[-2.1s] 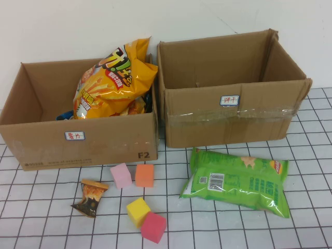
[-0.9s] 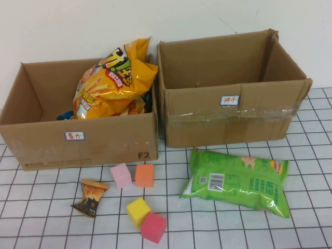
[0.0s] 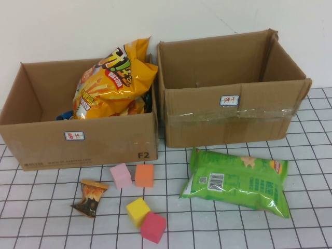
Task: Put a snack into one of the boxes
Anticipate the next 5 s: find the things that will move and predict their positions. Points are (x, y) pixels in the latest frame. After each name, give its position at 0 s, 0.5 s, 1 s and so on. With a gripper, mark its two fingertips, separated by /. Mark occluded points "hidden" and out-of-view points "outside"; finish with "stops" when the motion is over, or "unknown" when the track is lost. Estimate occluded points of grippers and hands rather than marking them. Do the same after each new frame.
small orange and black snack packet: (90, 198) (90, 198) (90, 198) (90, 198) (90, 198) (88, 197) (84, 197) hidden hidden hidden hidden
robot's left gripper: outside outside outside (33, 205)/(35, 205) (72, 190)/(103, 201) (80, 197)/(104, 203) (91, 172)/(100, 174) (164, 25)/(174, 26) (173, 52)/(202, 59) (162, 19)/(165, 20) (86, 11)/(86, 11)
robot's right gripper: outside outside outside outside outside outside outside outside outside (329, 242)/outside (288, 205)/(306, 174)

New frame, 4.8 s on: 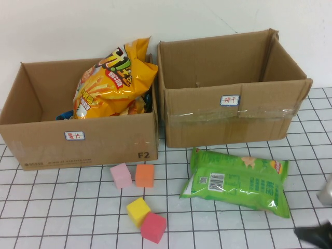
green chip bag: (237, 181) (237, 181) (234, 175) (217, 141) (200, 106) (155, 87) (111, 67) (74, 57) (66, 81) (57, 106) (57, 106)
robot's left gripper: outside (46, 129)/(46, 129) (19, 198)/(19, 198) (16, 198)/(16, 198) (0, 189)/(0, 189) outside outside outside outside outside outside
robot's right gripper: (302, 232)/(322, 200) (255, 203)/(264, 168) (239, 200)/(245, 173) (239, 187)/(242, 177) (220, 114)/(225, 107) (172, 43)/(176, 36) (113, 37)/(116, 30) (93, 56)/(110, 31) (104, 56)/(114, 37) (209, 78)/(209, 78) (289, 109)/(289, 109)

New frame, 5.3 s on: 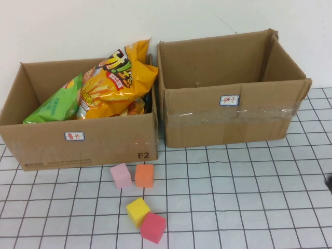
robot's right gripper: (330, 175)/(331, 175) outside outside outside outside outside outside outside outside stops

